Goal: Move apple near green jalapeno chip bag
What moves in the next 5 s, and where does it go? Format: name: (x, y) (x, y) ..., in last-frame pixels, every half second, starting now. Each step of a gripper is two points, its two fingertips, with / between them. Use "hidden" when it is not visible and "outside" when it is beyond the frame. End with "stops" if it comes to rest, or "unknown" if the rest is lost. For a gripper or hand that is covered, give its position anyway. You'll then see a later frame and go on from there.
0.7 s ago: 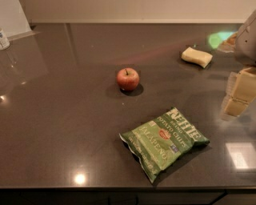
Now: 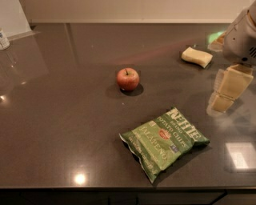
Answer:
robot gripper: (213, 114)/(209, 48) (186, 106)/(188, 46) (166, 101)/(173, 47) (150, 97)/(160, 50) (133, 93)/(147, 53) (131, 95)/(144, 55) (129, 96)/(141, 58) (127, 94)/(137, 62) (126, 92)/(132, 67) (125, 89)/(130, 69) (126, 89)/(130, 68)

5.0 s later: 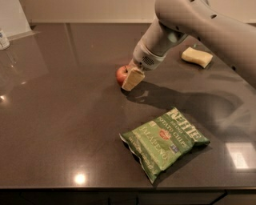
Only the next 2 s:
red apple: (128, 76) (143, 83) (150, 90) (153, 97) (152, 101)
robot gripper: (126, 89)/(130, 68) (142, 97)/(146, 73) (150, 105)/(154, 79) (152, 112)/(156, 85) (150, 116)/(155, 90)

